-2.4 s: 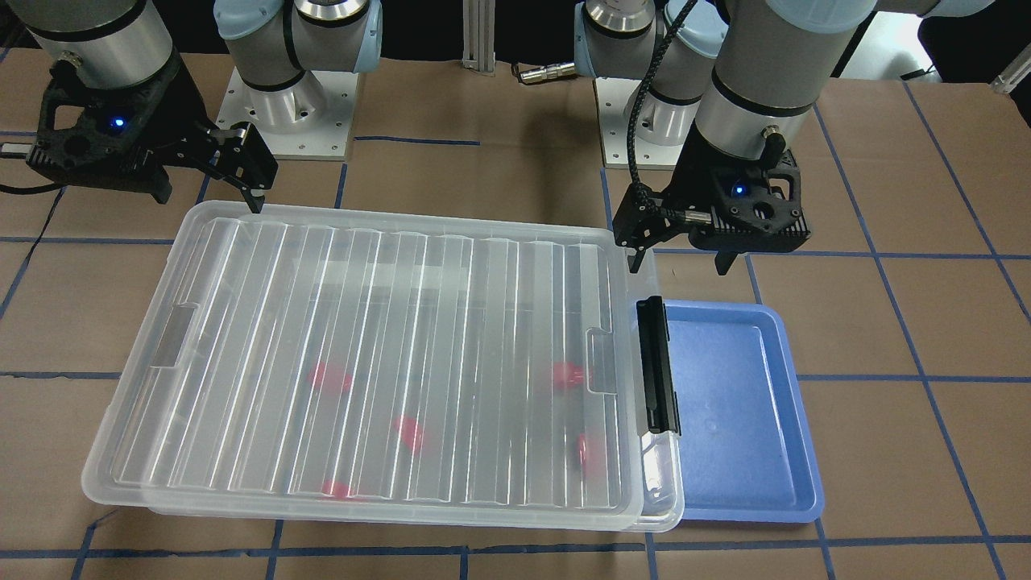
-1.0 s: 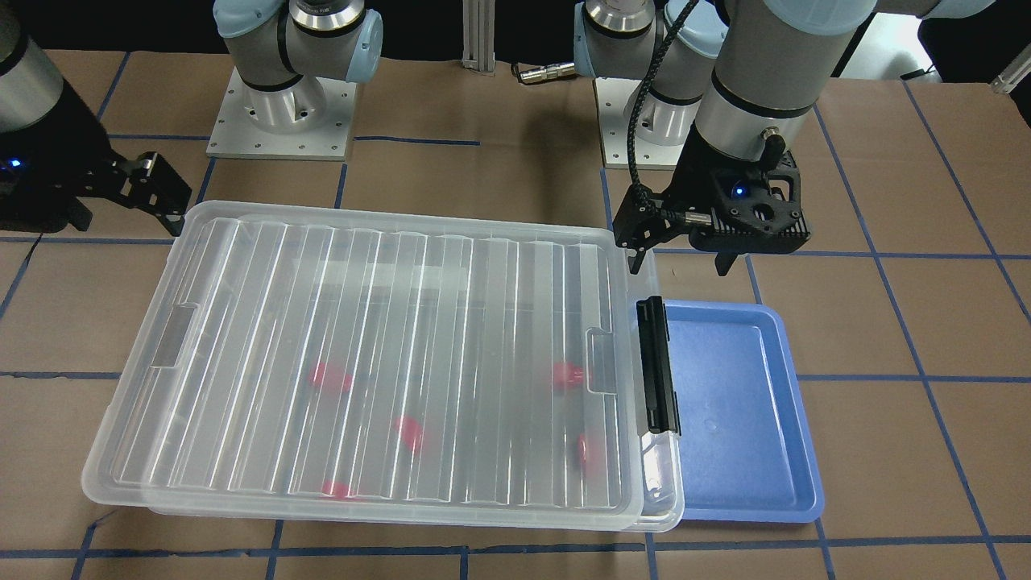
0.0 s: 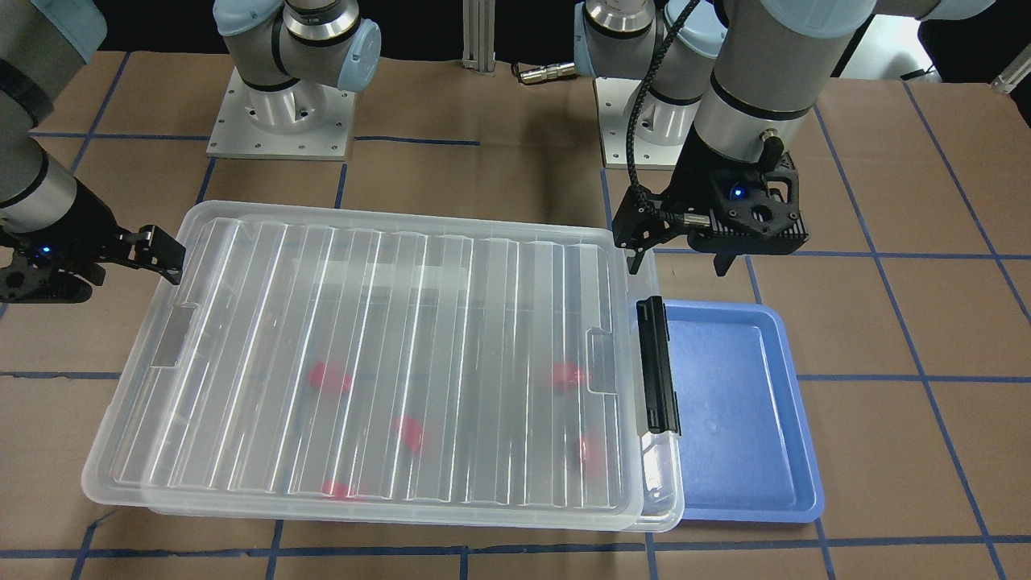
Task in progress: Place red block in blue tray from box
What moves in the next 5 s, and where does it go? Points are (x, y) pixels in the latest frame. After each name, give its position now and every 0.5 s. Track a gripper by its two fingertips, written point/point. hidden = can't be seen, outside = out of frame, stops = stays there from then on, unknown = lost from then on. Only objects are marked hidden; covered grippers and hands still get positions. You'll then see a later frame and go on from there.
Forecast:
clear plastic box lid: (380, 364) (362, 364) (344, 364) (306, 360) (255, 353) (238, 354) stops
robot's left gripper: (713, 271)/(633, 269) (713, 271)/(634, 269) (713, 271)/(633, 269) (713, 271)/(634, 269) (713, 271)/(634, 269) (712, 272)/(633, 269) (703, 292)/(627, 264) (673, 328)/(622, 271) (638, 367)/(615, 302) (591, 391)/(581, 327) (569, 401)/(567, 341)
robot's right gripper: (175, 278)/(103, 278) (179, 288)/(107, 291) (154, 293)/(82, 299) (107, 287)/(32, 290) (55, 271)/outside (32, 262)/outside outside (34, 207)/outside (196, 198)/(110, 183) (255, 196)/(172, 183) (259, 194)/(175, 182)

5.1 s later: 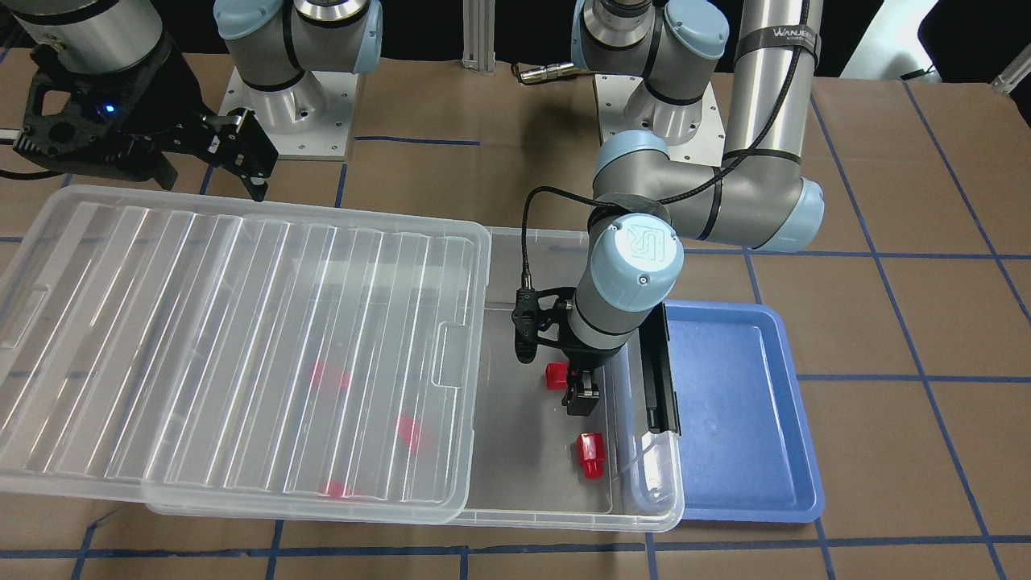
clear plastic box lid: (232, 354) (232, 354) (232, 354) (232, 354) (232, 354) (232, 354) (232, 354) (232, 354) (240, 355) (251, 356) (293, 355)
red block: (565, 375) (565, 375) (567, 374) (569, 373) (608, 357) (674, 331) (732, 315) (758, 345) (742, 367) (717, 388) (709, 396)
robot's left gripper: (568, 400)/(567, 342) (562, 404)/(562, 347) (557, 404)/(558, 353) (557, 388)/(557, 366) (576, 363)/(573, 340) (657, 324)/(648, 300) (736, 330)/(727, 307) (757, 360)/(752, 337) (738, 380)/(734, 358) (706, 404)/(703, 383) (705, 412)/(700, 385)
robot's right gripper: (259, 194)/(176, 183) (257, 195)/(174, 183) (257, 195)/(173, 183) (257, 195)/(174, 184) (257, 196)/(174, 184) (195, 203)/(109, 196) (16, 215)/outside outside outside (20, 274)/outside (75, 265)/(8, 262)

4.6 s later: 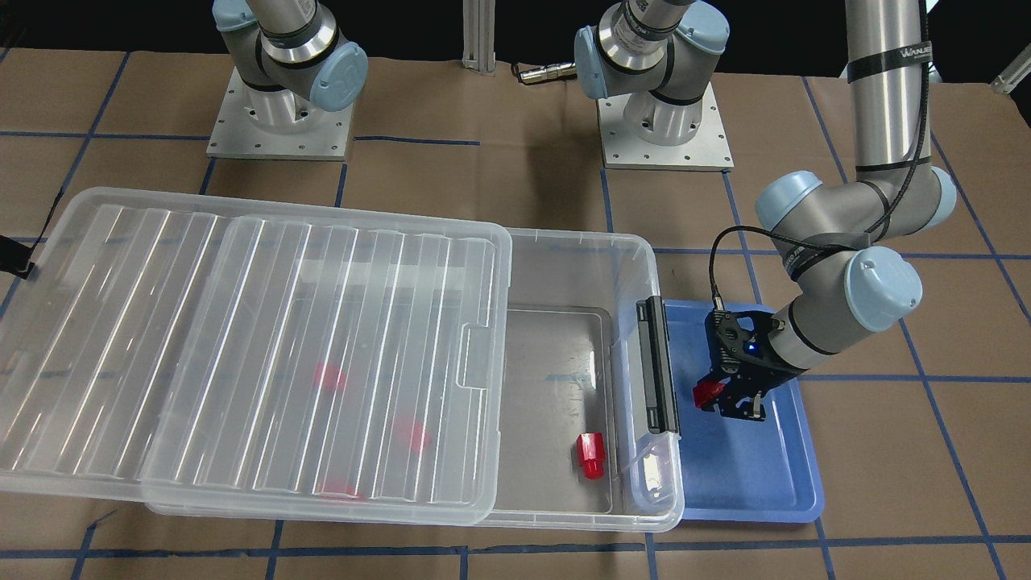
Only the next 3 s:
clear plastic box lid: (253, 356) (304, 355) (347, 355) (371, 359) (395, 362) stops
robot's left gripper: (704, 407)/(701, 386) (708, 415)/(702, 380) (727, 393)/(709, 334) (720, 325)/(689, 263) (698, 297)/(653, 240) (714, 280)/(653, 235) (744, 264)/(668, 245)
robot's right gripper: (31, 272)/outside (87, 264)/(21, 261) (134, 266)/(69, 266) (166, 269)/(100, 273) (164, 268)/(94, 273) (164, 246)/(84, 243) (258, 231)/(177, 222)

